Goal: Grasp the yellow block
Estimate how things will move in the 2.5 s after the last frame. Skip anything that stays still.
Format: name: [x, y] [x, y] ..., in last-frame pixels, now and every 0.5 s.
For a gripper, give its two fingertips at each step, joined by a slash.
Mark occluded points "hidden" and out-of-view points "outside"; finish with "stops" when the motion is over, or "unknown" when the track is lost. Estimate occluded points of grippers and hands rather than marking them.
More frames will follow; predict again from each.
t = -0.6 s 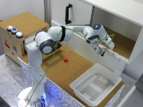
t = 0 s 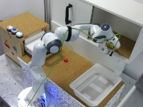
yellow block: [112, 45] [111, 44] [110, 43] [108, 43] [99, 43] [84, 41]
gripper: [116, 46]/[109, 42] [115, 46]/[110, 43] [112, 44]/[110, 42] [110, 41]/[108, 40] [102, 43]/[99, 41] [86, 42]/[83, 40]

